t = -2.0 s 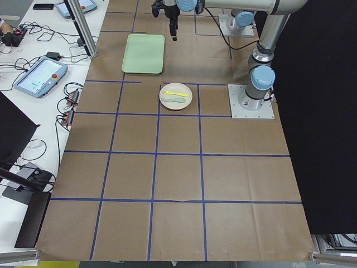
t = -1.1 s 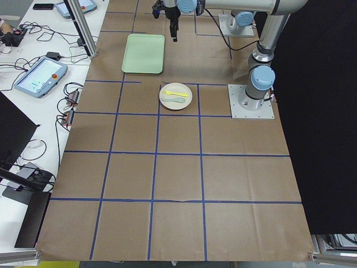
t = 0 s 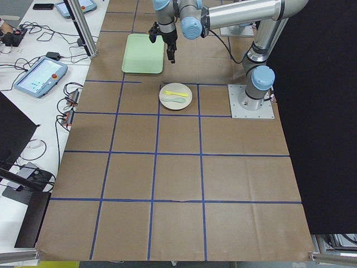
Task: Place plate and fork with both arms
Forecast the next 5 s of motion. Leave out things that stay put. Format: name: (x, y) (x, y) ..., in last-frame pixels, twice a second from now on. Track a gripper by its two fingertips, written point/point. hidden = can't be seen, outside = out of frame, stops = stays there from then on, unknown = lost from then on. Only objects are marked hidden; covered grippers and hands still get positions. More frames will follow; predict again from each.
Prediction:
white round plate: (176, 96) (176, 96) (176, 96) (176, 96) (176, 96) (176, 96) (176, 96) (176, 96) (175, 96) (174, 94) (170, 88)
yellow plastic fork: (176, 94) (176, 94) (176, 94) (176, 94) (176, 94) (176, 94) (176, 94) (176, 94) (175, 93) (174, 92) (170, 86)
robot's left gripper: (173, 64)/(175, 52) (174, 86)/(175, 74) (176, 104)/(177, 91) (178, 112)/(177, 99) (177, 115)/(176, 102) (176, 114)/(176, 104) (176, 111)/(176, 106) (176, 110)/(176, 108) (176, 109)/(176, 108) (175, 108)/(175, 107) (173, 103)/(173, 103)

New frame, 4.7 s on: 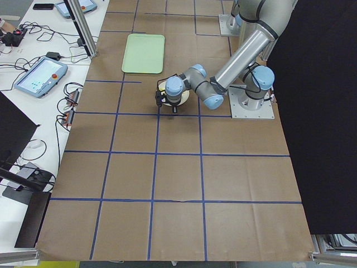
white round plate: (173, 93) (167, 83) (161, 72) (153, 63) (143, 55) stops
yellow plastic fork: (173, 91) (167, 81) (162, 71) (159, 65) hidden hidden hidden hidden hidden hidden hidden
robot's left gripper: (174, 106)/(174, 106) (171, 99)/(171, 99) (164, 86)/(164, 85) (154, 76)/(154, 75) (145, 67)/(145, 67) (141, 63)/(141, 62) stops

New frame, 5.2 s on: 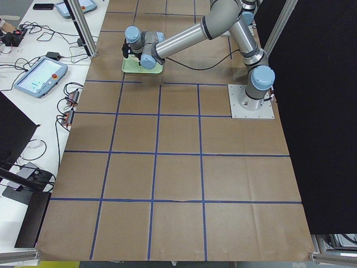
robot's left gripper: (143, 63)/(143, 61) (144, 63)/(143, 56) (157, 56)/(157, 44) (174, 45)/(173, 34) (182, 43)/(183, 31) (184, 44)/(183, 32) (184, 45)/(183, 33) (184, 43)/(183, 31) (186, 44)/(185, 32) stops
robot's right gripper: outside outside outside outside outside (155, 4)/outside (145, 22)/(147, 14) (141, 38)/(143, 30) (144, 45)/(145, 39) (145, 46)/(146, 42) (143, 50)/(144, 47)

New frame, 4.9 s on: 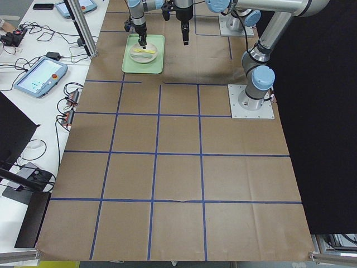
yellow plastic fork: (144, 51) (144, 51) (144, 51) (144, 51) (144, 48) (142, 44) (142, 39) (143, 34) (145, 36) (146, 38) (146, 39)
robot's left gripper: (186, 45)/(185, 33) (186, 46)/(185, 34) (186, 46)/(185, 34) (186, 46)/(185, 34) (186, 47)/(185, 34) (185, 47)/(184, 35) (182, 49)/(182, 37) (179, 50)/(179, 39) (177, 46)/(177, 35) stops
robot's right gripper: (144, 49)/(145, 46) (143, 51)/(144, 47) (144, 53)/(145, 49) (144, 52)/(144, 50) (143, 52)/(144, 50) (142, 47)/(142, 46) (142, 39)/(142, 38) (143, 36)/(143, 34) (146, 40)/(146, 39) (144, 40)/(145, 36) (144, 30)/(146, 22)

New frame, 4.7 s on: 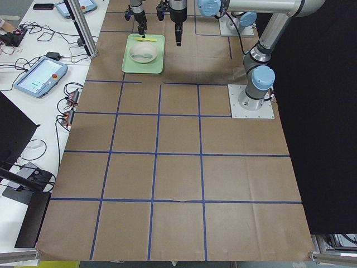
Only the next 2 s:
robot's right gripper: (143, 38)/(145, 31) (147, 19)/(148, 11) outside outside outside

